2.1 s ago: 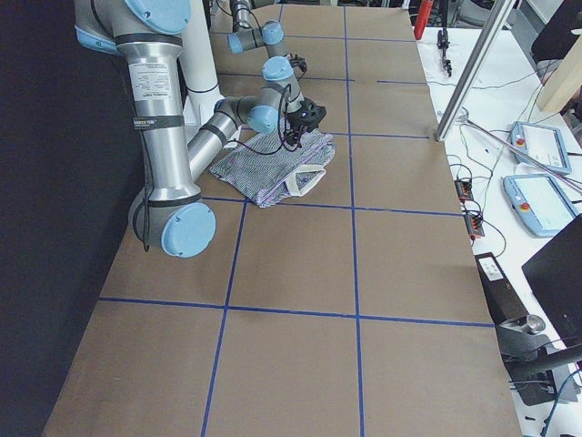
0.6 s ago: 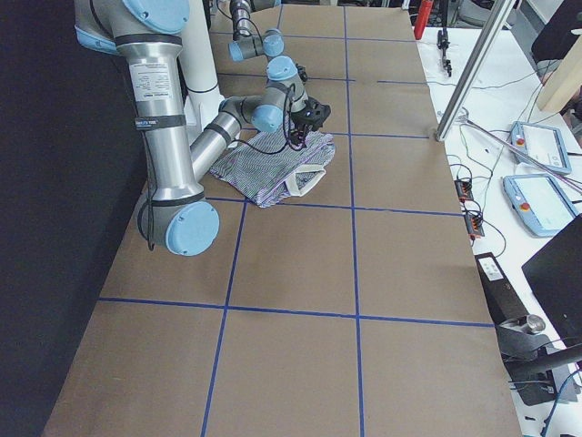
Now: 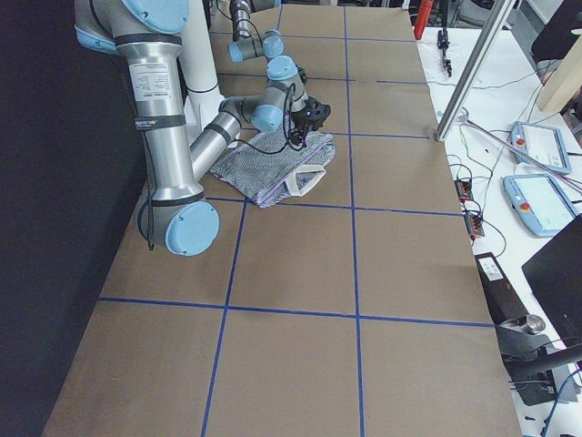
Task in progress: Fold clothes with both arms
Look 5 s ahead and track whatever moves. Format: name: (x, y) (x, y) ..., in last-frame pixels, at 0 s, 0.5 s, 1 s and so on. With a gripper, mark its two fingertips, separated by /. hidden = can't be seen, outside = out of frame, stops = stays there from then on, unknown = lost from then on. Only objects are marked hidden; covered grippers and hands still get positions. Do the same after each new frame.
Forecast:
striped shirt with white collar: (275, 162) (278, 160) (291, 150) (314, 136) (327, 131) (333, 128) stops
robot's left gripper: (291, 113)/(293, 117) (293, 114)/(293, 114) (317, 101)/(317, 101) (359, 98)/(359, 98) (385, 96)/(385, 98) (378, 91)/(379, 97) (375, 92)/(376, 97) (375, 87)/(376, 92) (374, 76)/(374, 80) (372, 72)/(372, 77) (371, 71)/(371, 76)
robot's right gripper: (320, 128)/(306, 146) (320, 129)/(306, 147) (321, 129)/(306, 147) (322, 128)/(307, 147) (323, 127)/(308, 146) (326, 130)/(312, 148) (330, 131)/(316, 149) (327, 123)/(314, 141) (317, 121)/(306, 138) (308, 119)/(299, 135) (298, 122)/(293, 137)

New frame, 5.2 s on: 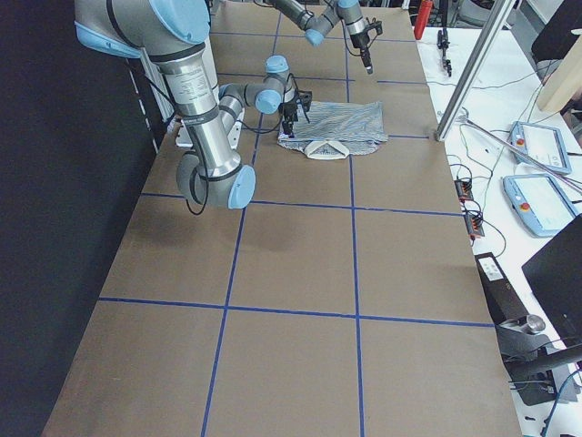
robot's right gripper: (295, 124)/(292, 139) (291, 127)/(290, 141) (290, 128)/(288, 142) (288, 130)/(286, 143) (287, 134)/(286, 143) (286, 137)/(285, 143) (285, 138)/(283, 144) (284, 139)/(282, 144) (281, 139)/(279, 144) stops

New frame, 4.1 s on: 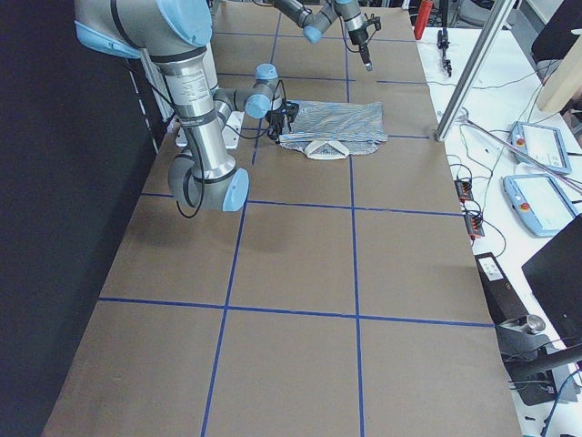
robot's left gripper: (370, 68)/(370, 73) (369, 67)/(369, 72) (369, 67)/(369, 71) (369, 66)/(369, 71) (369, 66)/(369, 71) (369, 66)/(369, 70) (369, 66)/(369, 70) (365, 70)/(366, 74) (356, 77)/(357, 81) (347, 83)/(348, 87) (335, 90)/(336, 93)

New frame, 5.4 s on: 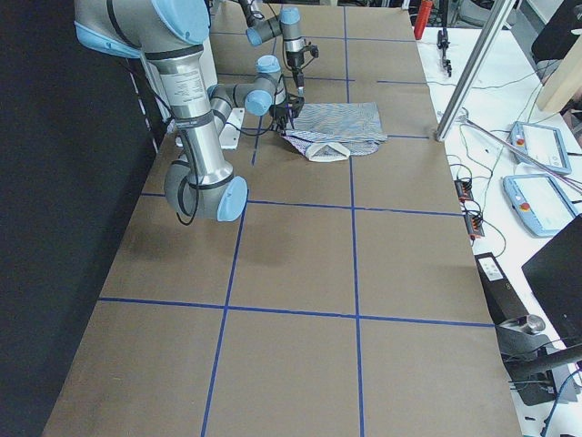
robot's left gripper: (303, 93)/(305, 96) (284, 99)/(286, 103) (280, 102)/(281, 106) (278, 105)/(279, 109) (278, 108)/(278, 108) (275, 94)/(275, 94) (289, 84)/(289, 85) (330, 87)/(330, 87) (341, 92)/(341, 92) (350, 97)/(350, 97) (357, 94)/(358, 95)
robot's right gripper: (285, 136)/(284, 136) (284, 136)/(284, 136) (285, 136)/(284, 136) (284, 135)/(284, 136) (284, 135)/(284, 136) (282, 131)/(282, 131) (289, 117)/(289, 117) (330, 121)/(330, 121) (353, 131)/(353, 131) (363, 132)/(362, 132) (366, 140)/(365, 141)

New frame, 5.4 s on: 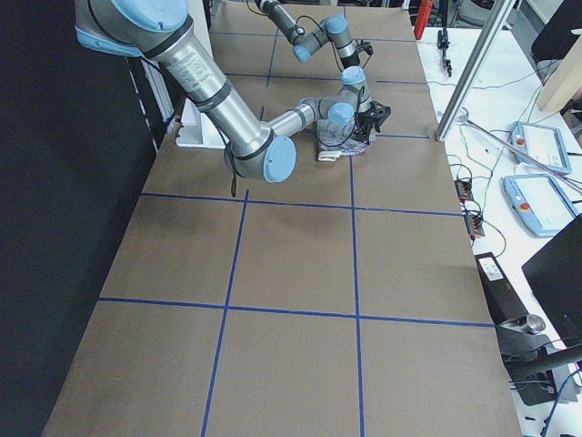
robot's left gripper: (360, 90)/(363, 94) (357, 94)/(359, 96) (341, 108)/(341, 108) (345, 115)/(345, 115) (372, 114)/(372, 114) (391, 99)/(391, 99) (389, 68)/(389, 68) (384, 27)/(384, 28) outside/(370, 3) outside outside
robot's right gripper: (376, 134)/(368, 144) (393, 130)/(380, 146) (388, 129)/(376, 146) (385, 132)/(373, 149) (383, 134)/(371, 151) (381, 137)/(369, 154) (393, 167)/(385, 186) (400, 220)/(400, 245) (388, 262)/(393, 293) (368, 288)/(374, 321) (341, 292)/(347, 325)

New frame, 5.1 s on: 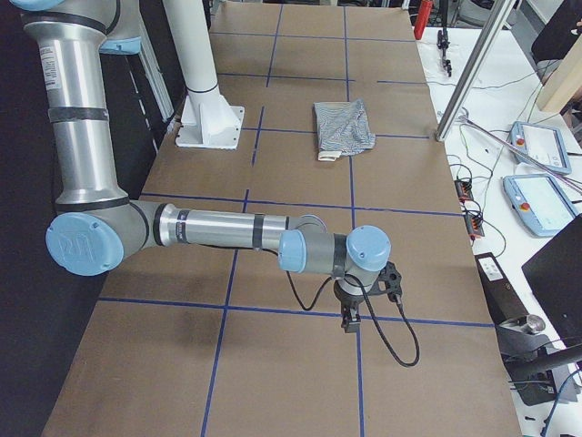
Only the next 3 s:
robot's right gripper: (338, 291)/(344, 324) (332, 288)/(337, 321) (330, 288)/(334, 320) (329, 284)/(333, 317) (337, 276)/(343, 309) (340, 274)/(345, 307) (344, 268)/(349, 302)

